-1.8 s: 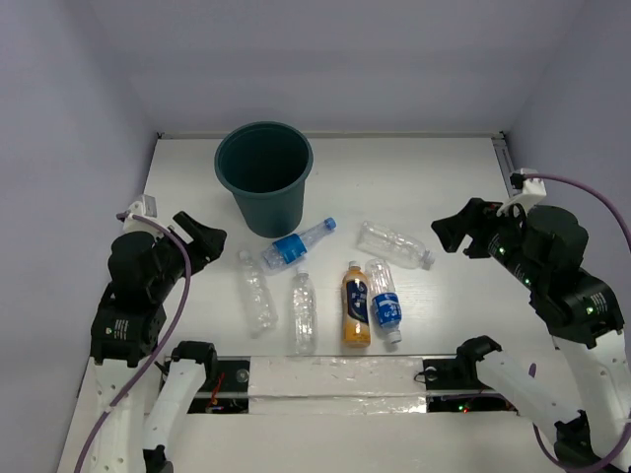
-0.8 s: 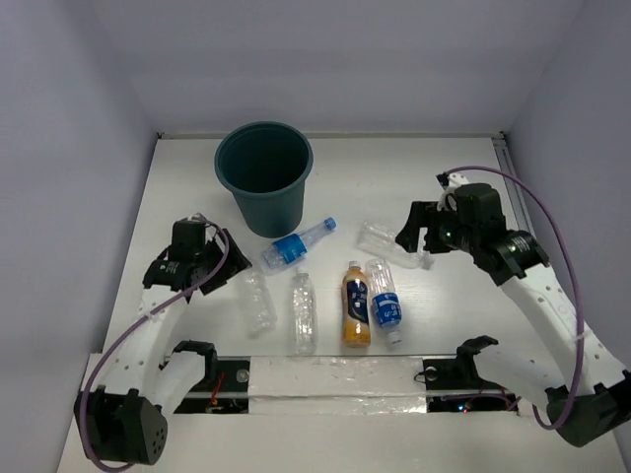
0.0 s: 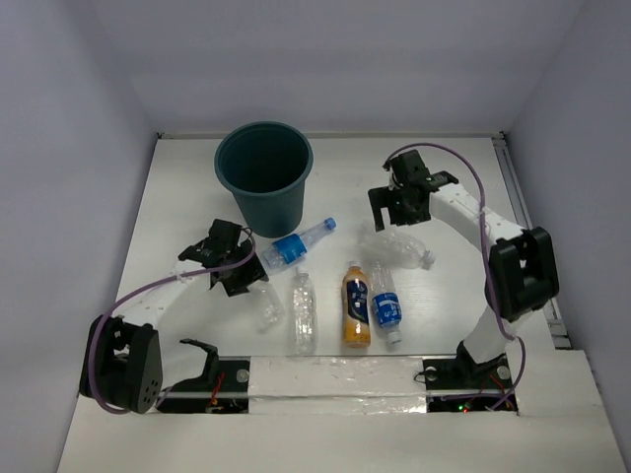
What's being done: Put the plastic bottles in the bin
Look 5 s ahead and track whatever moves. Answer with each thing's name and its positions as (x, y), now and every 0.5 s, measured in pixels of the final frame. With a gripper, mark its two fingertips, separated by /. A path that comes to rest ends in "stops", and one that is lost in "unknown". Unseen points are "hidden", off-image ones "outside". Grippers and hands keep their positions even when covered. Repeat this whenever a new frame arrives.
clear plastic bottle: (260, 292) (246, 267) (244, 171) (252, 136) (265, 172) stops
wide clear plastic bottle: (395, 245) (399, 245) (408, 229) (394, 177) (333, 120) (278, 155) (280, 165) (282, 175) stops
clear plastic bottle: (304, 311) (304, 311) (304, 311) (304, 311) (304, 311) (304, 311) (303, 311) (303, 311) (287, 201) (269, 146) (264, 161)
blue-label bottle with white cap: (385, 299) (385, 299) (385, 299) (385, 299) (385, 299) (385, 299) (385, 299) (385, 299) (386, 297) (387, 261) (350, 179)
robot's left gripper: (249, 288)/(265, 279) (238, 270)/(254, 262) (230, 146)/(248, 136) (223, 109)/(242, 100) (220, 128)/(249, 116) (273, 274)/(302, 269) (288, 291)/(321, 287) (293, 294)/(314, 293) (285, 165)/(307, 159) (240, 108)/(262, 99) (226, 113)/(261, 100)
robot's right gripper: (377, 229)/(407, 223) (370, 234)/(397, 226) (385, 231)/(406, 225) (394, 165)/(418, 165) (321, 80)/(336, 88) (267, 116)/(294, 123) (368, 198)/(369, 198) (373, 280)/(403, 283) (375, 280)/(399, 280) (382, 247)/(401, 248) (344, 135)/(360, 139)

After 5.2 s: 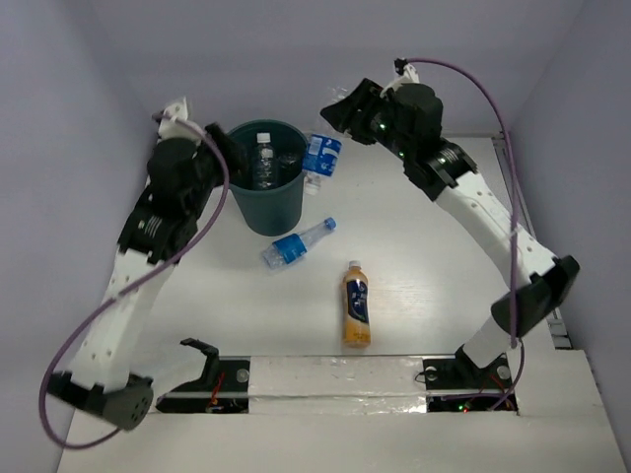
clear plastic bottle: (264, 176) (263, 177) (256, 182) (256, 191) (256, 193) (256, 193) (256, 193) (256, 193) (256, 193) (256, 193) hidden
clear plastic bottle: (264, 167) (263, 168) (251, 177) (257, 172) (259, 170) (259, 170) (259, 170) (259, 170) (259, 170) (259, 170) hidden
blue-label bottle with white cap: (326, 140) (287, 120) (276, 158) (278, 176) (279, 178) (279, 178) (279, 178) (279, 178) (279, 178) (278, 180) (276, 184)
blue-label bottle with blue cap: (296, 245) (296, 245) (296, 245) (297, 246) (300, 247) (312, 244) (265, 140) (243, 121) (248, 146) (249, 160) (244, 153)
orange drink bottle: (356, 305) (356, 305) (356, 305) (356, 305) (356, 305) (356, 305) (357, 305) (358, 305) (322, 202) (286, 141) (254, 150)
robot's left gripper: (226, 154)/(243, 148) (239, 243)/(254, 240) (268, 244)/(296, 245) (301, 227)/(329, 238) (305, 223)/(330, 233) (319, 222)/(326, 224) (268, 98)/(277, 97) (224, 85)/(231, 82) (218, 127)/(252, 115) (183, 113)/(221, 93) (193, 182)/(228, 164)
robot's right gripper: (323, 110)/(338, 117) (286, 93)/(304, 99) (296, 98)/(325, 103) (374, 202)/(382, 204) (380, 244)/(399, 253) (358, 270)/(385, 277) (340, 280)/(367, 281) (345, 283)/(364, 284) (326, 174)/(344, 175) (285, 87)/(304, 91) (250, 120)/(272, 118)

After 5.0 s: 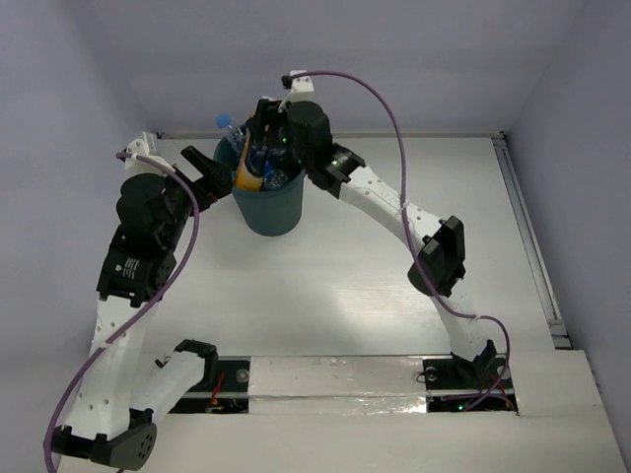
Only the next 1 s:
orange drink bottle: (254, 150) (265, 161) (265, 160)
robot's right gripper: (250, 120)/(272, 118) (253, 149)/(286, 139) (335, 125)/(351, 123)

